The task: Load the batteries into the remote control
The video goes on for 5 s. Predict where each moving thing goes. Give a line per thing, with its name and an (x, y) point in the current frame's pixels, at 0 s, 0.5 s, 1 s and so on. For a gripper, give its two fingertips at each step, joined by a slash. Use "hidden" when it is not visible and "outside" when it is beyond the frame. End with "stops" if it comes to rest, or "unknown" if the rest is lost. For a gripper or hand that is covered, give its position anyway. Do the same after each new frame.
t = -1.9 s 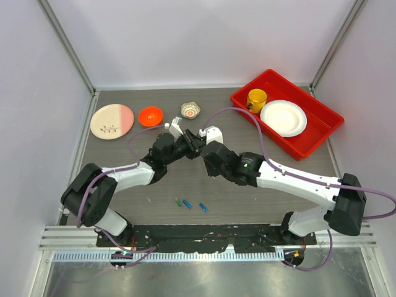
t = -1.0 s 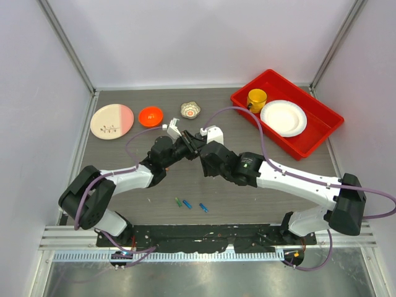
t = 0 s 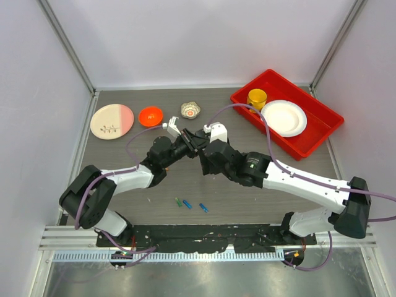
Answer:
black remote control: (205, 150) (207, 150) (208, 153) (203, 155) (198, 158) (193, 160) (191, 157) (185, 157) (183, 162) (181, 168) (181, 170)
robot's left gripper: (213, 143)/(214, 141) (214, 144)/(215, 143) (214, 147)/(214, 146) (214, 148)/(215, 148) (198, 158)/(201, 157) (194, 154)/(197, 154) (190, 154)/(193, 155) (187, 149)/(189, 149) (186, 159)/(187, 158) (186, 162)/(187, 162) (187, 163)/(188, 163)
robot's right gripper: (203, 162)/(217, 157) (207, 157)/(223, 152) (223, 151)/(237, 148) (232, 158)/(246, 155) (238, 161)/(252, 159) (237, 165)/(251, 163) (237, 166)/(251, 165) (229, 162)/(241, 161) (209, 147)/(218, 145) (210, 149)/(215, 147) (210, 148)/(214, 147)

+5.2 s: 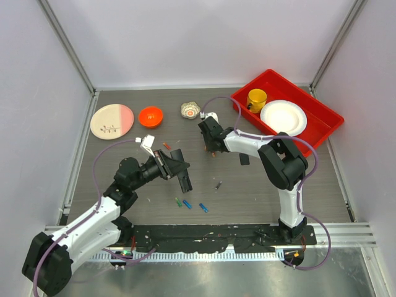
black remote control: (181, 171) (182, 169) (185, 162) (184, 160) (187, 162) (191, 163) (193, 160) (194, 156) (194, 154) (190, 152) (183, 162)
red battery: (213, 152) (216, 156) hidden hidden hidden (207, 168) (197, 176) (187, 185) (179, 193) stops
green battery: (178, 202) (178, 202) (178, 202) (178, 202) (178, 202) (178, 202) (178, 202) (178, 202) (177, 204) (175, 210) (174, 215)
robot's left gripper: (187, 164)/(188, 163) (188, 163)/(189, 163) (189, 154)/(190, 153) (188, 153)/(189, 152) (191, 154)/(192, 153) (196, 157)/(196, 156) (199, 149)/(199, 148) (201, 147)/(201, 146) (202, 148)/(202, 146) (199, 143)/(199, 142) (185, 154)/(185, 154)
robot's right gripper: (212, 148)/(214, 147) (217, 149)/(219, 148) (220, 139)/(222, 139) (217, 143)/(219, 143) (213, 148)/(215, 148) (206, 158)/(208, 157) (200, 160)/(202, 159) (199, 156)/(199, 155) (202, 154)/(203, 154) (232, 135)/(243, 136) (214, 156)/(223, 156)

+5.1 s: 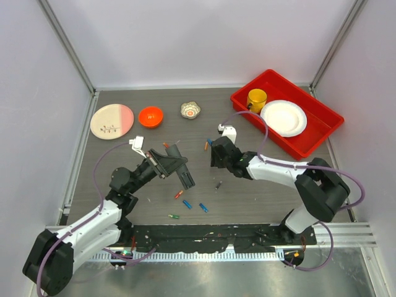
black remote control: (180, 167) (180, 170) (181, 173) (181, 173) (181, 174) (179, 174) (175, 173) (172, 173) (171, 174) (172, 175) (174, 177)
orange battery: (206, 146) (206, 146) (206, 146) hidden hidden hidden hidden hidden hidden (224, 166) hidden
robot's left gripper: (186, 158)/(186, 158) (188, 164)/(188, 164) (188, 165)/(188, 165) (188, 165)/(188, 166) (188, 166)/(188, 166) (187, 166)/(186, 167) (184, 164)/(184, 164) (176, 163)/(177, 163) (176, 164)/(177, 164) (178, 166)/(178, 165) (182, 170)/(183, 170)
robot's right gripper: (213, 158)/(223, 158) (209, 132)/(215, 131) (202, 143)/(211, 141) (203, 146)/(210, 145) (205, 146)/(207, 145) (216, 147)/(217, 147) (225, 162)/(226, 163) (225, 163)/(225, 164) (222, 161)/(226, 169) (215, 153)/(231, 155) (214, 167)/(229, 161)

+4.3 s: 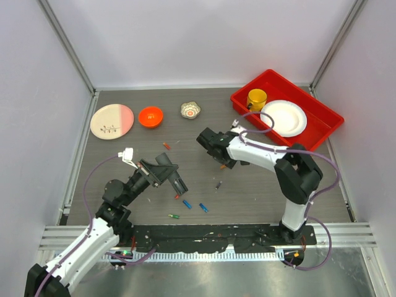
robot's left gripper: (176, 165)/(177, 165) (182, 169)/(182, 169) (182, 170)/(183, 170) (183, 171)/(183, 171) (182, 170)/(182, 170) (182, 170)/(182, 169) (181, 168)/(181, 168) (180, 168)/(181, 168) (181, 168)/(181, 168) (183, 171)/(183, 171) (183, 171)/(184, 171)
robot's right gripper: (217, 154)/(230, 162) (217, 168)/(233, 163) (215, 166)/(229, 160) (217, 168)/(229, 163) (218, 166)/(227, 163) (222, 163)/(230, 169) (227, 163)/(233, 171) (227, 163)/(234, 171) (224, 158)/(237, 165) (220, 161)/(226, 159) (220, 165)/(225, 162)

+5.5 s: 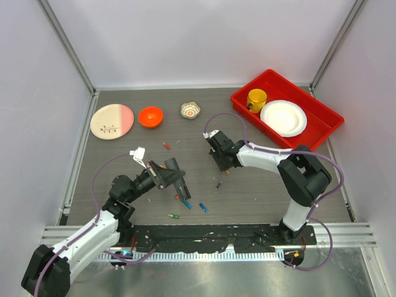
black remote control: (178, 179) (184, 176) (197, 167) (200, 160) stops
orange battery: (226, 171) hidden (214, 178) (208, 173) (205, 172) (205, 173) hidden hidden hidden hidden hidden
robot's left gripper: (183, 171)/(184, 171) (189, 169)/(189, 168) (203, 160)/(203, 159) (207, 152)/(207, 152) stops
robot's right gripper: (223, 167)/(225, 165) (221, 160)/(221, 160) (213, 166)/(213, 166) (209, 165)/(209, 164) (205, 164)/(206, 164) (205, 166)/(206, 166) (201, 168)/(202, 168) (201, 169)/(203, 168) (200, 169)/(204, 168) (196, 170)/(207, 166) (195, 167)/(210, 162)

